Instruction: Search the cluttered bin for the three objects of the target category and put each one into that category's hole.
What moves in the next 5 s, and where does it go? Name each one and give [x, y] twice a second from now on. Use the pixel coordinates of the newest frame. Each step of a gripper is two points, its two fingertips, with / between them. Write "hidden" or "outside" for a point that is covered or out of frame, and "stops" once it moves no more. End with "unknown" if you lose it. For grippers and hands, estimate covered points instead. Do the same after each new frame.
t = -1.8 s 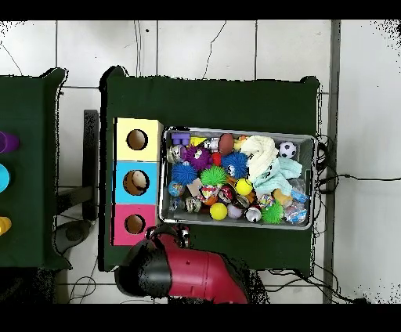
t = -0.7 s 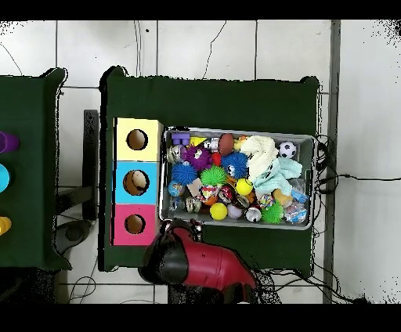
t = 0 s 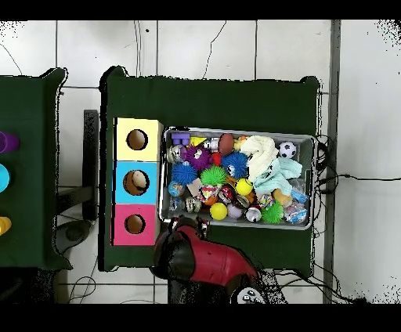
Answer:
gripper: [188, 216]/[200, 217] [188, 219]/[200, 220] [190, 220]/[202, 221] [190, 220]/[202, 220] [190, 219]/[202, 219] [193, 214]/[205, 214] [194, 211]/[205, 211] [196, 210]/[207, 211] [200, 209]/[211, 210] stops

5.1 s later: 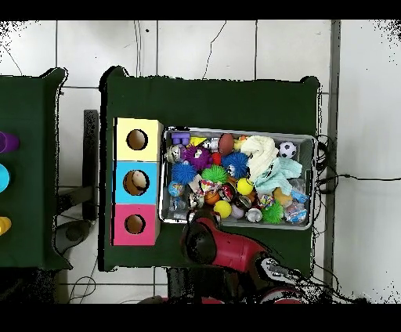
gripper: [200, 209]/[212, 209] [198, 209]/[209, 210] [196, 209]/[207, 209] [195, 208]/[207, 209] [196, 206]/[207, 207] [196, 206]/[208, 206] [197, 204]/[208, 205] [198, 200]/[210, 201] [199, 195]/[211, 195] [200, 190]/[212, 191] [200, 188]/[212, 188]

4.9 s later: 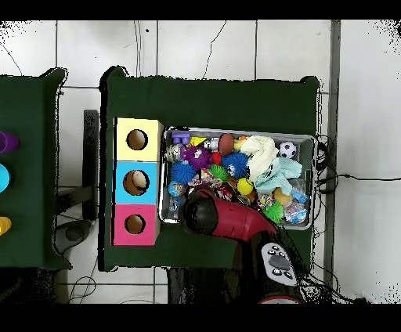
gripper: [200, 188]/[212, 188] [200, 188]/[212, 188] [200, 188]/[212, 188] [199, 182]/[211, 183] [198, 178]/[209, 180] [198, 178]/[210, 180] [198, 178]/[210, 180] [198, 178]/[210, 180] [198, 178]/[210, 180] [205, 180]/[205, 180] [204, 179]/[204, 179]

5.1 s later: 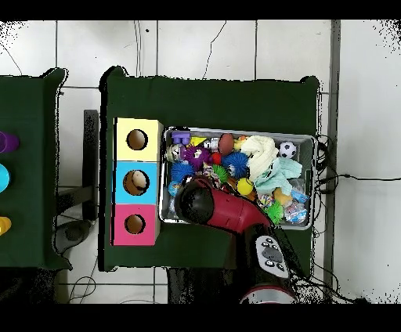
gripper: [204, 178]/[204, 178] [205, 174]/[205, 174] [201, 167]/[213, 169] [201, 167]/[213, 169] [201, 170]/[214, 172] [202, 173]/[214, 174] [201, 170]/[213, 172] [202, 169]/[212, 170] [207, 170]/[207, 170] [207, 169]/[207, 169] [202, 162]/[202, 162]

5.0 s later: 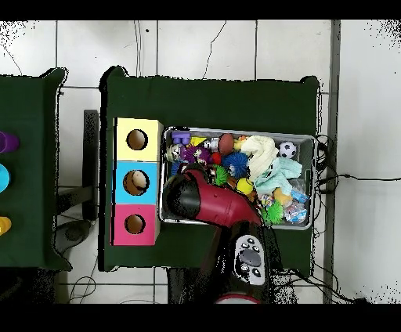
multicolored foil-wrapped egg: [202, 172] [195, 170] [192, 170] [188, 170] [181, 169] [175, 169] [168, 169] [155, 167] [150, 166] [150, 162] [143, 155]
gripper: [205, 165]/[205, 165] [197, 158]/[197, 158] [192, 158]/[192, 158] [188, 158]/[188, 158] [182, 158]/[182, 158] [177, 158]/[177, 158] [171, 159]/[171, 159] [154, 159]/[154, 159] [146, 158]/[146, 158] [149, 155]/[149, 155] [143, 150]/[143, 150]

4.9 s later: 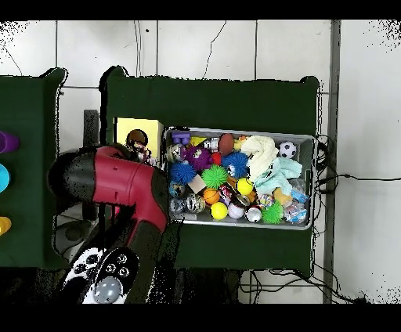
multicolored foil-wrapped egg: [145, 157] [136, 147] [133, 141] [137, 137] [143, 136] [143, 139] [139, 141] [136, 135] [136, 131] [140, 128] [144, 128]
gripper: [137, 145]/[137, 145] [129, 137]/[129, 137] [130, 134]/[130, 134] [142, 131]/[142, 131] [148, 133]/[148, 133] [148, 138]/[148, 138] [143, 137]/[143, 137] [139, 127]/[139, 127] [139, 125]/[139, 125] [140, 121]/[140, 121] [143, 123]/[143, 123]

